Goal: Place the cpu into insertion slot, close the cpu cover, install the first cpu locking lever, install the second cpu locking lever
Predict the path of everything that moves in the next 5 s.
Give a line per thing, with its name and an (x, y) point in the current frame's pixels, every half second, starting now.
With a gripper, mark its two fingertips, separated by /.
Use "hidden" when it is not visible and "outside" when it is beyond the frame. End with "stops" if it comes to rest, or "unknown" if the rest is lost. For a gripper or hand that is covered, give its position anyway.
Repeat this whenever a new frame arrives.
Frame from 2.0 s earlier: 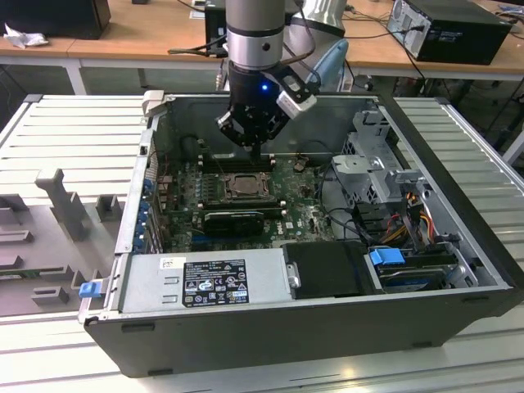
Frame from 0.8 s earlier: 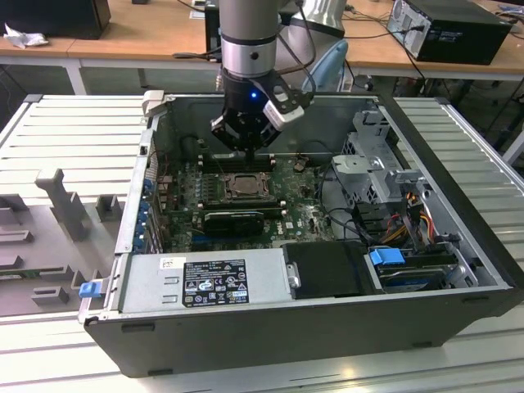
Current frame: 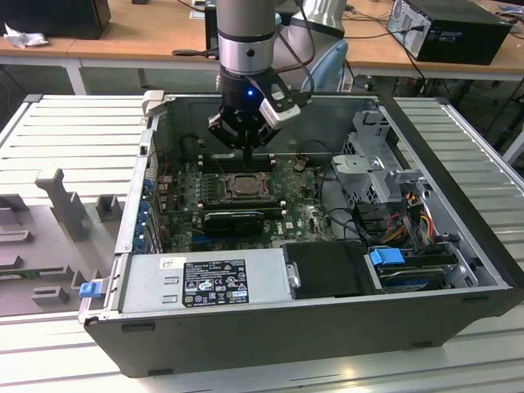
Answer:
first metal CPU locking lever: (219, 165) (219, 165) (219, 165) (219, 165) (219, 165) (219, 165) (222, 164) (227, 164) (231, 164) (234, 165) (236, 165)
gripper: (247, 165)/(247, 165) (236, 164)/(235, 164) (224, 164)/(224, 164) (211, 164)/(210, 164) (206, 163)/(206, 163) (205, 159)/(204, 159) (215, 155)/(214, 155) (221, 155)/(221, 155) (226, 155)/(226, 155) (230, 155)/(230, 155) (233, 155)/(233, 155)

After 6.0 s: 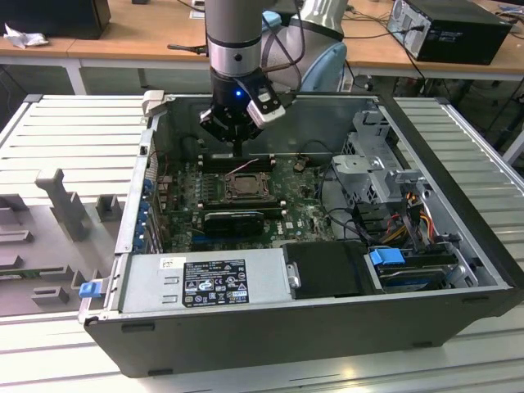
gripper: (237, 153)/(237, 153) (241, 158)/(241, 159) (248, 160)/(248, 160) (249, 162)/(249, 162) (251, 164)/(251, 164) (252, 166)/(252, 166) (253, 168)/(253, 168) (253, 170)/(253, 170) (254, 173)/(254, 173) (255, 173)/(255, 173) (255, 166)/(255, 166)

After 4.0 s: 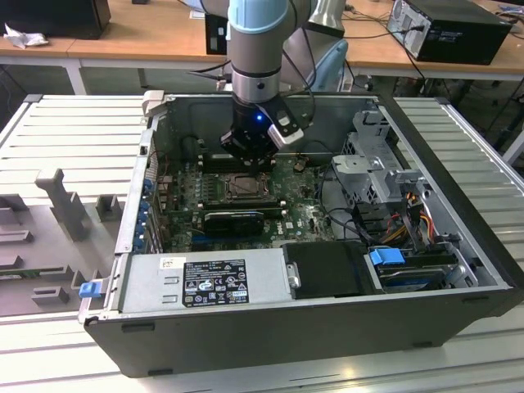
gripper: (254, 173)/(254, 173) (255, 173)/(255, 173) (255, 166)/(255, 166) (255, 167)/(255, 167) (256, 168)/(255, 168) (256, 170)/(255, 170) (256, 169)/(256, 169) (257, 159)/(257, 159) (257, 163)/(257, 163) (257, 166)/(257, 166) (258, 171)/(257, 171)

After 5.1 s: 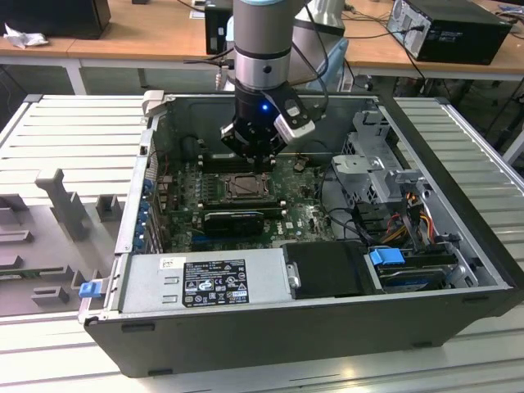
gripper: (258, 172)/(257, 172) (258, 178)/(258, 178) (258, 185)/(258, 185) (258, 185)/(258, 185) (258, 186)/(258, 186) (249, 190)/(249, 190) (239, 194)/(239, 194) (238, 194)/(237, 194) (231, 195)/(230, 195) (230, 199)/(230, 199) (230, 201)/(229, 201)

